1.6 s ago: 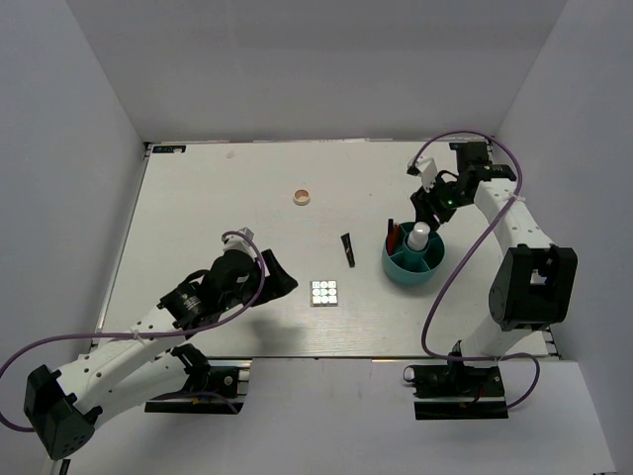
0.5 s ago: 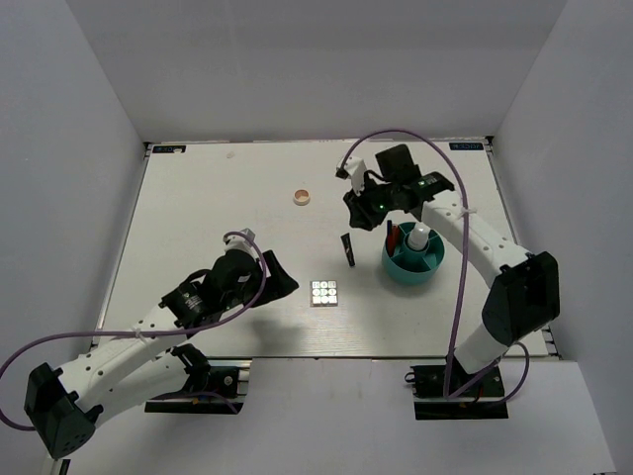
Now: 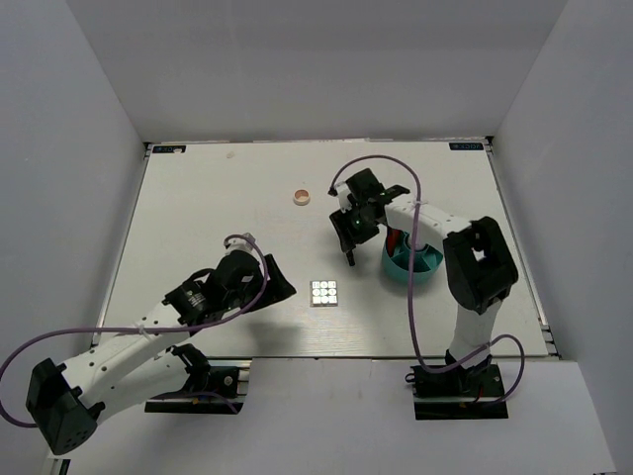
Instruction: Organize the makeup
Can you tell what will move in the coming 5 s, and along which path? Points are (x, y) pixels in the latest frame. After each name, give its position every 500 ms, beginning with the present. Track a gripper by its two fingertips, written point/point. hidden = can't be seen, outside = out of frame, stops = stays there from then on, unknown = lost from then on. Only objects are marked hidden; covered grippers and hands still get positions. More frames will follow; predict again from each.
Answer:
black makeup tube: (348, 249) (349, 249) (349, 248) (342, 238) (397, 219) (429, 221) (450, 232) (442, 238) (438, 243) (436, 247) (436, 250)
robot's left gripper: (269, 298)/(294, 290) (271, 297)/(296, 288) (268, 297)/(292, 288) (267, 297)/(292, 287) (270, 298)/(293, 288) (276, 299)/(301, 292) (277, 297)/(301, 290) (275, 297)/(299, 290) (275, 297)/(299, 290) (275, 297)/(299, 290) (291, 287)/(313, 281)
robot's right gripper: (343, 249)/(356, 242) (342, 249)/(355, 242) (343, 244)/(347, 242) (332, 230)/(335, 228) (386, 218)/(389, 215) (448, 210)/(453, 210) (451, 225)/(455, 225) (444, 228)/(448, 229) (437, 230)/(446, 233) (436, 229)/(453, 234) (456, 201)/(458, 201)

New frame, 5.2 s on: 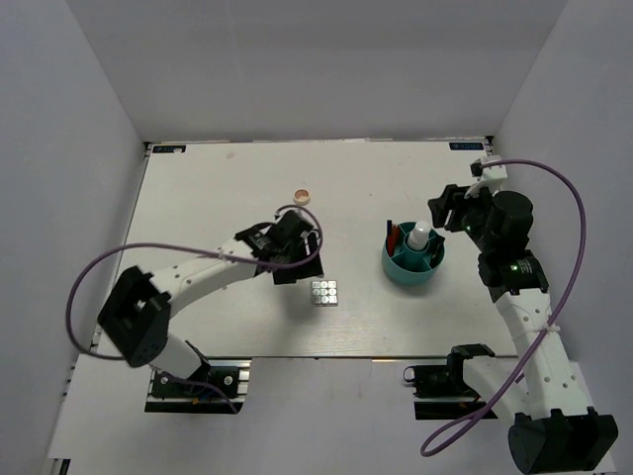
square nine-pan eyeshadow palette: (323, 293) (323, 293) (323, 293) (323, 293) (323, 293) (324, 293) (326, 294) (334, 286) (369, 272) (406, 258) (416, 258)
robot's left gripper: (296, 280)/(322, 275) (301, 286)/(332, 283) (312, 290)/(343, 290) (306, 289)/(337, 289) (308, 290)/(339, 289) (306, 293)/(336, 291) (311, 293)/(338, 291) (315, 289)/(342, 289) (366, 233)/(391, 237) (396, 244)/(418, 251) (404, 237)/(427, 244)
robot's right gripper: (431, 200)/(452, 197) (415, 204)/(437, 197) (413, 206)/(435, 200) (413, 207)/(435, 200) (413, 207)/(435, 201) (413, 210)/(434, 205) (414, 211)/(435, 205) (414, 212)/(436, 206) (415, 211)/(438, 206) (420, 208)/(443, 204) (431, 202)/(443, 201)

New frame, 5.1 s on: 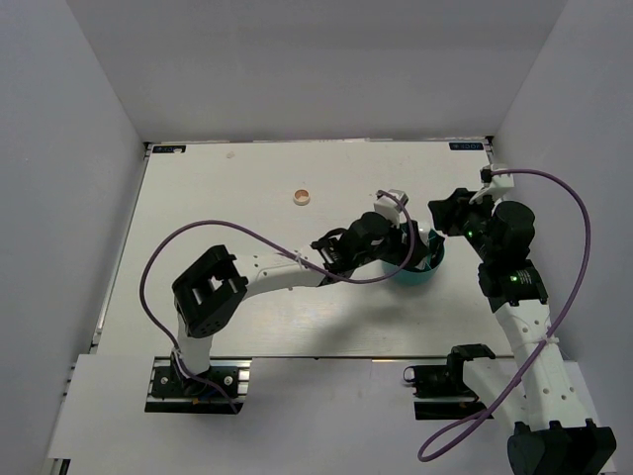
robot's left gripper: (405, 242)/(428, 250) (406, 241)/(429, 251) (404, 245)/(427, 255) (402, 247)/(425, 256) (404, 241)/(428, 251) (404, 240)/(428, 249) (402, 246)/(426, 255) (401, 245)/(428, 256) (391, 237)/(420, 248) (321, 215)/(353, 213) (288, 208)/(309, 205)
robot's right gripper: (431, 201)/(443, 201) (434, 200)/(446, 200) (434, 200)/(447, 200) (434, 200)/(448, 200) (434, 200)/(448, 200) (434, 200)/(449, 200) (434, 200)/(449, 199) (434, 200)/(449, 199) (433, 200)/(451, 199) (406, 212)/(432, 199) (396, 210)/(417, 189)

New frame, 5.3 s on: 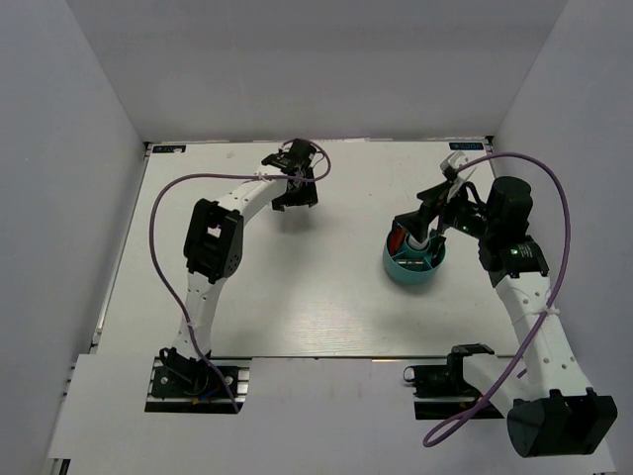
small round beige makeup jar: hidden hidden (302, 197) (302, 197) (307, 203) (338, 221) (366, 238) (368, 242) (372, 240) (381, 238) (387, 239)
robot's left gripper: (284, 209)/(308, 206) (288, 200)/(314, 197) (289, 198)/(314, 195) (292, 197)/(309, 195) (296, 203)/(312, 201) (334, 205)/(347, 205) (363, 233)/(374, 238) (363, 240)/(374, 254) (368, 232)/(380, 248) (381, 229)/(393, 246) (387, 229)/(399, 246)
robot's right gripper: (396, 215)/(417, 194) (395, 216)/(416, 196) (396, 214)/(418, 194) (397, 213)/(419, 194) (398, 212)/(420, 193) (408, 206)/(427, 195) (407, 207)/(430, 194) (390, 231)/(400, 221) (388, 236)/(396, 230) stops

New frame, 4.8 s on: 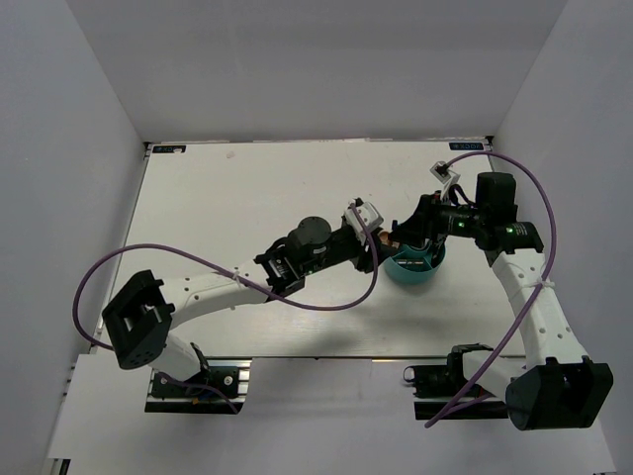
small round beige makeup jar: (387, 239) (388, 238) (395, 235) (408, 235) (407, 242) (402, 249) (402, 251) (402, 252) hidden hidden (405, 254)
robot's left gripper: (385, 231)/(396, 248) (386, 228)/(398, 245) (370, 221)/(393, 248) (311, 223)/(340, 245) (296, 238)/(325, 256) (296, 239)/(325, 256) stops
robot's right gripper: (388, 235)/(399, 230) (388, 237)/(391, 235) (395, 231)/(399, 229) (409, 235)/(413, 230) (408, 242)/(411, 236) (399, 253)/(401, 247) (401, 255)/(403, 249) (401, 257)/(404, 252) (399, 265)/(406, 246) (398, 261)/(406, 241) (392, 245)/(401, 226)

